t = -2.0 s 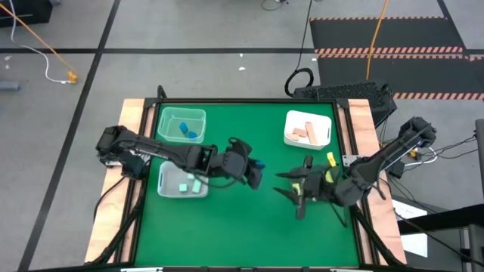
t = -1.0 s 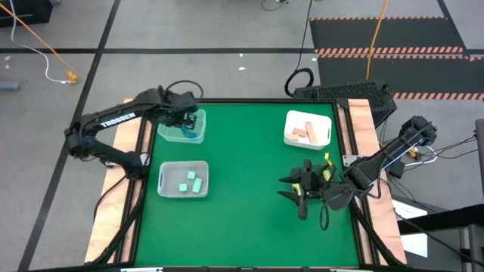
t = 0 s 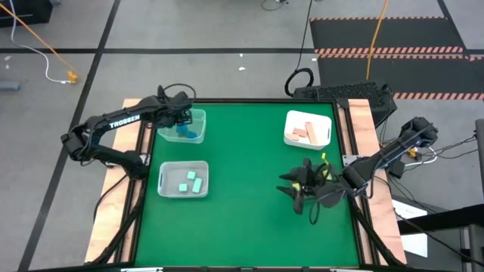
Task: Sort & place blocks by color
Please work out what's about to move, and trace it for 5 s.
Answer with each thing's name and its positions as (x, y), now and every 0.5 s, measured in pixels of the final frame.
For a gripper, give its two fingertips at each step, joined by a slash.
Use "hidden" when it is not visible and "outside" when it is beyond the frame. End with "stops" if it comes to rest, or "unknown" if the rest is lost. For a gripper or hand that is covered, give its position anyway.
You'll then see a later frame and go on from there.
robot's left gripper: (169, 122)/(177, 121) (172, 118)/(182, 119) (177, 122)/(186, 127) (191, 144)/(198, 151) (195, 151)/(201, 158) (195, 151)/(201, 157) (195, 151)/(201, 157) (195, 151)/(201, 157) (195, 151)/(201, 157) (187, 141)/(192, 145) (177, 123)/(181, 125)
robot's right gripper: (277, 187)/(279, 178) (276, 175)/(279, 166) (275, 157)/(279, 148) (278, 156)/(281, 148) (287, 153)/(291, 145) (292, 155)/(295, 147) (294, 162)/(296, 155) (294, 172)/(294, 165) (293, 166)/(295, 159) stops

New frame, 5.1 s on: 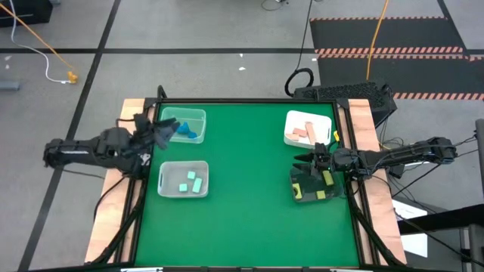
robot's right gripper: (293, 166)/(295, 159) (293, 166)/(295, 159) (293, 166)/(295, 159) (293, 166)/(295, 159) (293, 166)/(295, 159) (293, 165)/(295, 159) (296, 162)/(297, 154) (305, 152)/(307, 142) (309, 134)/(313, 125) (312, 124)/(318, 117) (312, 124)/(318, 117)

